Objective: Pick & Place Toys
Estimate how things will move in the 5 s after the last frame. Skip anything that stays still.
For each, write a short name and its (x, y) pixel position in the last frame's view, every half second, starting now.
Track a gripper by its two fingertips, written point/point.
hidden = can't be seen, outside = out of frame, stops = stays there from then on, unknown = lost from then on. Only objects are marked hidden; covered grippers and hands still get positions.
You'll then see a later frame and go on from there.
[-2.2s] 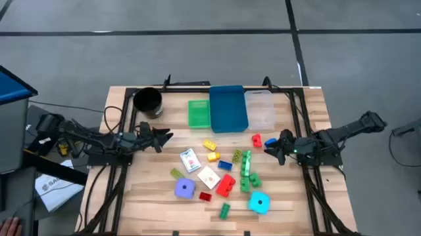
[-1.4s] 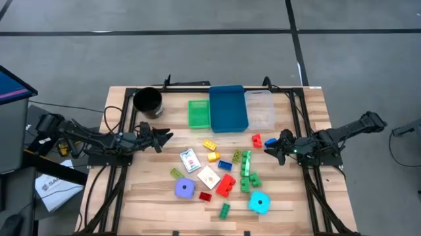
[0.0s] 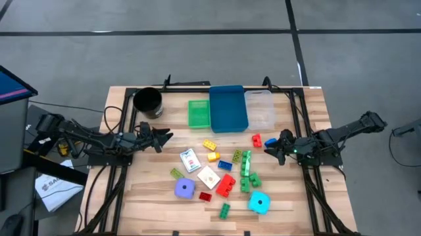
robot's left gripper: (170, 130)/(173, 134) (170, 130)/(173, 133) (170, 130)/(173, 134) (170, 130)/(173, 134) (170, 130)/(173, 134) (169, 124)/(171, 127) (169, 124)/(171, 127) (174, 134)/(174, 140) (174, 163)/(171, 171) (176, 163)/(174, 172) (178, 163)/(174, 173)
robot's right gripper: (264, 150)/(266, 145) (264, 150)/(266, 145) (264, 150)/(266, 145) (264, 150)/(266, 145) (264, 150)/(266, 145) (264, 150)/(266, 145) (261, 146)/(262, 141) (262, 139)/(263, 134) (262, 138)/(263, 133) (263, 134)/(265, 128) (263, 134)/(265, 128)

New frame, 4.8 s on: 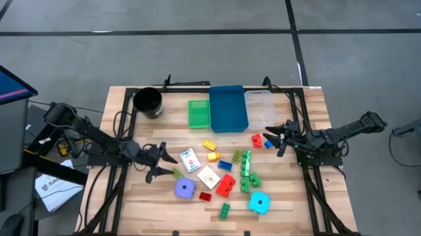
robot's left gripper: (178, 164)/(174, 173) (178, 163)/(174, 172) (178, 163)/(174, 172) (178, 164)/(174, 172) (178, 161)/(174, 169) (178, 159)/(174, 167) stops
robot's right gripper: (263, 134)/(265, 128) (262, 137)/(264, 131) (260, 161)/(258, 152) (263, 178)/(259, 170) (270, 187)/(265, 179) (268, 186)/(264, 177) (271, 190)/(265, 181) (263, 189)/(256, 174) (269, 200)/(258, 184) (278, 207)/(264, 192) (275, 206)/(261, 190)

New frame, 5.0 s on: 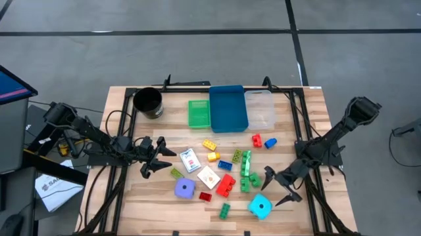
robot's right gripper: (275, 206)/(261, 190) (274, 205)/(261, 189) (268, 200)/(258, 183) (270, 203)/(258, 186) (272, 210)/(259, 193) (268, 215)/(254, 198) (263, 214)/(251, 197) (268, 217)/(254, 202) (270, 219)/(256, 204) (269, 218)/(256, 203) (268, 217)/(257, 202)

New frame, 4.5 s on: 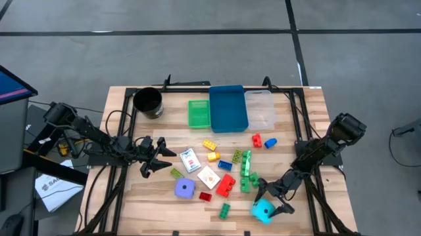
robot's right gripper: (269, 218)/(256, 203) (268, 217)/(257, 202) (267, 215)/(258, 203) (267, 216)/(258, 204) (270, 216)/(260, 206) (266, 208)/(258, 198) (269, 211)/(258, 198) (274, 219)/(258, 205) (273, 215)/(258, 201) (279, 218)/(262, 205) (283, 222)/(265, 209)

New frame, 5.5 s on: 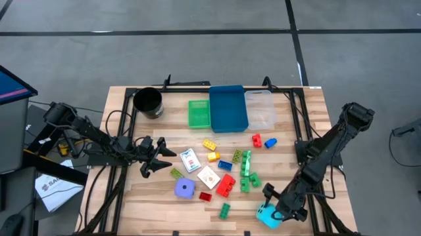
turquoise foam die: (269, 215) (269, 214) (268, 214) (265, 213) (257, 205) (244, 179) (234, 136) (229, 115) (227, 107) (225, 100) (224, 99)
robot's left gripper: (176, 156)/(172, 165) (176, 156)/(172, 165) (176, 156)/(172, 165) (176, 156)/(172, 165) (176, 156)/(172, 165) (176, 156)/(172, 165) (176, 156)/(172, 165) (177, 151)/(174, 159) (170, 128)/(171, 136) (163, 107)/(169, 114) (160, 100)/(169, 106)
robot's right gripper: (282, 221)/(265, 207) (282, 220)/(265, 206) (278, 219)/(262, 205) (273, 220)/(259, 207) (263, 212)/(251, 198) (243, 191)/(235, 174) (229, 137)/(231, 119) (220, 119)/(225, 104) (220, 107)/(227, 93) (220, 103)/(227, 89) (218, 109)/(225, 94)

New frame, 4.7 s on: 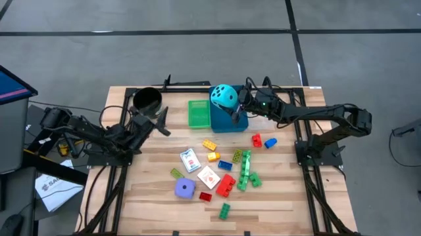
turquoise foam die: (224, 97) (223, 101) (223, 105) (221, 106) (219, 105) (218, 104) (218, 104) (219, 100) (222, 95) (226, 89) (234, 86)
robot's left gripper: (159, 101)/(168, 107) (161, 100)/(170, 106) (164, 100)/(172, 106) (165, 100)/(173, 107) (167, 103)/(175, 110) (171, 106)/(178, 115) (181, 127)/(182, 139) (183, 145)/(178, 157) stops
robot's right gripper: (219, 106)/(226, 91) (218, 109)/(225, 95) (219, 115)/(224, 101) (218, 113)/(223, 98) (215, 113)/(220, 99) (214, 113)/(220, 98) (214, 112)/(220, 98) (214, 112)/(220, 97) (215, 104)/(221, 91) (210, 99)/(218, 86) (231, 94)/(242, 83)

